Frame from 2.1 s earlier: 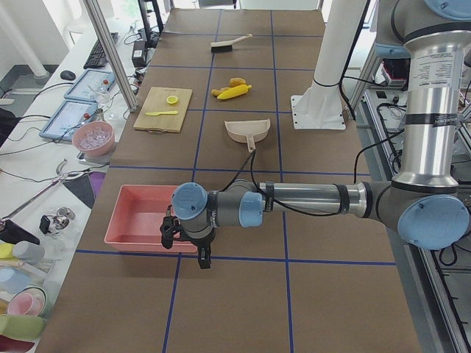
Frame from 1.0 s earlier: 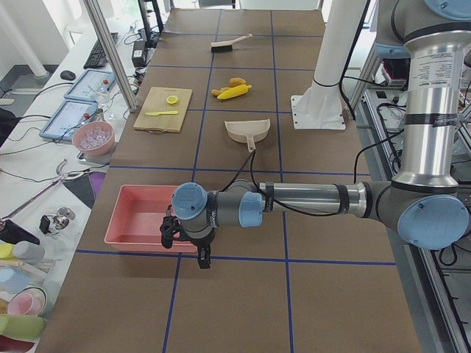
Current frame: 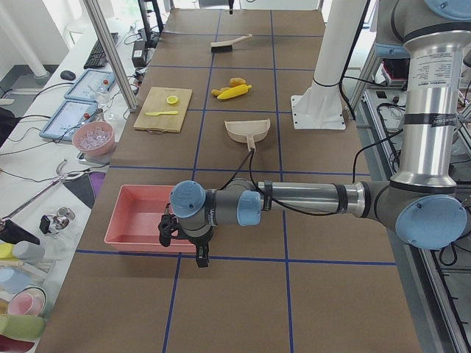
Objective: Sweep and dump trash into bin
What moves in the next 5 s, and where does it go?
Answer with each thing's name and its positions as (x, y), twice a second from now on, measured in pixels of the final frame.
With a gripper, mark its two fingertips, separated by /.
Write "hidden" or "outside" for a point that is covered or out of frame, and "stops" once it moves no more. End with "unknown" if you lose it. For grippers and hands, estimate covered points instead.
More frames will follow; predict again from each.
robot's left gripper: (205, 261)/(206, 234) (205, 261)/(206, 234) (205, 261)/(206, 234) (203, 252)/(205, 225) (194, 216)/(201, 192) (201, 164)/(214, 148) (216, 134)/(231, 122) (234, 121)/(250, 113) (247, 121)/(264, 114) (247, 127)/(265, 123) (243, 135)/(262, 133)
robot's right gripper: (233, 18)/(232, 12) (230, 38)/(229, 32) (237, 59)/(236, 52) (238, 62)/(237, 54) (243, 43)/(240, 36) (246, 39)/(243, 32) (245, 42)/(242, 35) (244, 44)/(242, 39) (245, 45)/(243, 41) (245, 47)/(245, 45) (239, 44)/(238, 42)

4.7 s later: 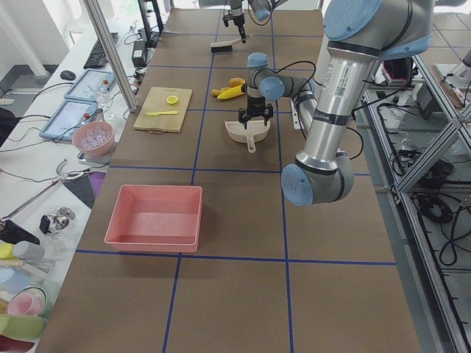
beige dustpan: (248, 132) (248, 132) (248, 132) (247, 133) (247, 133) (244, 130) (241, 124) (235, 119) (229, 114) (229, 111) (233, 109)
hand brush with black bristles: (227, 44) (219, 42) (213, 40) (212, 37) (212, 33) (215, 36) (222, 44) (226, 52) (229, 60) (232, 68) (234, 75)
robot's left gripper: (245, 131)/(263, 128) (243, 138)/(261, 135) (242, 142)/(260, 140) (245, 147)/(262, 144) (249, 150)/(260, 148) (251, 146)/(257, 145) (243, 139)/(249, 139) (235, 131)/(241, 130) (230, 126)/(236, 125) (230, 123)/(235, 122) (235, 121)/(241, 120)
robot's right gripper: (245, 46)/(244, 44) (235, 43)/(234, 42) (230, 43)/(229, 42) (228, 38)/(227, 37) (233, 35)/(232, 34) (237, 41)/(236, 40) (244, 45)/(244, 45) (245, 49)/(244, 48) (248, 59)/(247, 59) (253, 69)/(252, 69) (256, 75)/(255, 75)

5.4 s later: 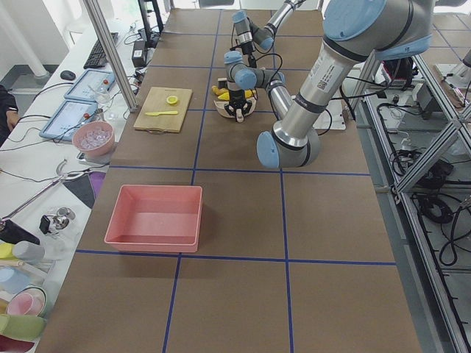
hand brush with black bristles: (236, 81) (236, 87) (236, 93) (235, 92) (231, 83) (228, 74) (225, 79) (223, 84) (223, 87) (225, 90) (229, 93)
yellow corn cob: (235, 94) (235, 98) (235, 102) (235, 104) stops
orange-yellow ginger root: (222, 91) (222, 94) (222, 97) (222, 99) (222, 99) (222, 99) (222, 99) (222, 99) (222, 99) (222, 100) (224, 102)
robot's right gripper: (257, 80)/(256, 80) (257, 90)/(257, 89) (259, 97)/(258, 96) (260, 97)/(260, 97) (260, 91)/(260, 90) (251, 76)/(251, 76) (241, 76)/(241, 76) (242, 81)/(241, 81) (243, 86)/(242, 85) (245, 89)/(244, 88) (248, 92)/(247, 91)

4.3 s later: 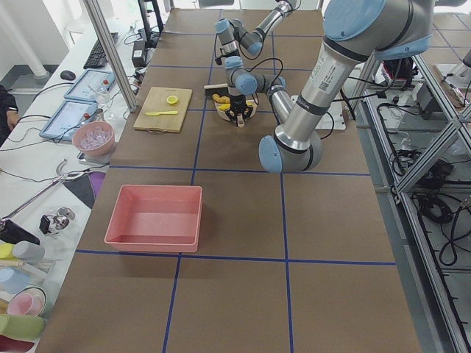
beige dustpan: (236, 111) (236, 111) (236, 112) (236, 111) (236, 108) (234, 104) (232, 100) (222, 96) (201, 93) (180, 90) (164, 96)
hand brush with black bristles: (223, 88) (227, 92) (231, 95) (235, 96) (239, 94) (241, 80) (242, 64) (241, 53) (234, 50) (227, 47) (223, 45)
yellow corn cob: (235, 106) (235, 106) (235, 106) (235, 106) (234, 104) (233, 100) (231, 95) (222, 91) (201, 87) (181, 84) (163, 90)
orange-yellow ginger root: (222, 99) (223, 101) (225, 103) (227, 104) (229, 102) (229, 97) (229, 92) (221, 87) (201, 82) (181, 78) (163, 83)
robot's left gripper: (238, 126)/(244, 125) (238, 126)/(244, 125) (238, 126)/(244, 125) (238, 126)/(244, 125) (236, 122)/(242, 121) (235, 118)/(241, 118) (234, 116)/(240, 116) (232, 110)/(238, 109) (225, 101)/(231, 100) (197, 102)/(203, 100) (180, 116)/(186, 113)
robot's right gripper: (244, 87)/(243, 87) (246, 90)/(245, 90) (251, 94)/(250, 93) (257, 97)/(256, 96) (261, 94)/(261, 94) (263, 86)/(262, 85) (265, 70)/(265, 69) (261, 51)/(261, 50) (253, 42)/(253, 40) (243, 46)/(242, 44) (242, 47)/(242, 45)

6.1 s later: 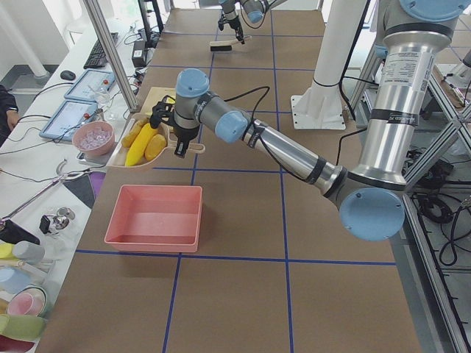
beige dustpan: (146, 144) (162, 162) (177, 180) (192, 199) (195, 196) (197, 193) (198, 193) (199, 193) (194, 195) (183, 200) (176, 203)
yellow corn cob: (141, 144) (155, 162) (170, 180) (185, 199) (187, 195) (189, 191) (189, 192) (190, 194) (184, 196) (173, 198) (165, 200)
orange-yellow ginger root: (135, 132) (148, 152) (162, 171) (175, 190) (177, 188) (178, 187) (166, 201) (154, 216) (149, 222) stops
orange-brown potato: (155, 147) (170, 163) (184, 180) (199, 196) (200, 193) (201, 189) (201, 189) (200, 189) (194, 191) (182, 195) (174, 197)
robot's left gripper: (181, 156)/(184, 149) (203, 185)/(204, 177) (220, 194)/(220, 186) (227, 193)/(226, 186) (225, 190)/(225, 183) (227, 183)/(226, 176) (228, 177)/(228, 169) (230, 182)/(230, 174) (222, 188)/(222, 180) (206, 189)/(207, 180) (200, 187)/(200, 179)
robot's right gripper: (245, 47)/(245, 45) (244, 48)/(245, 44) (244, 48)/(244, 41) (237, 40)/(238, 33) (231, 22)/(231, 15) (236, 12)/(234, 5) stops

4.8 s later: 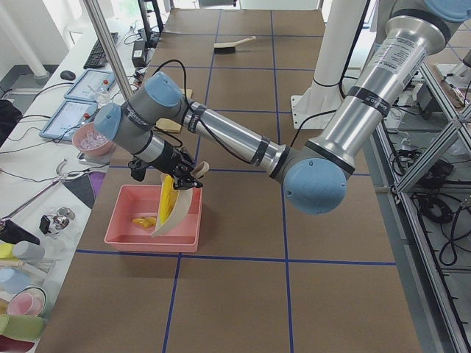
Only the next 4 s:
beige dustpan: (177, 203) (175, 202) (175, 201) (177, 197) (179, 194) (181, 190) (184, 187) (186, 185) (188, 182)
yellow corn cob: (166, 200) (164, 200) (164, 199) (166, 196) (169, 193) (172, 190) (175, 187) (178, 184) (180, 181)
robot's left gripper: (201, 187)/(201, 178) (199, 185)/(199, 177) (193, 182)/(194, 173) (191, 175)/(191, 167) (193, 171)/(193, 163) (196, 171)/(196, 163) (200, 168)/(200, 160) (200, 168)/(201, 160) (197, 165)/(198, 157)

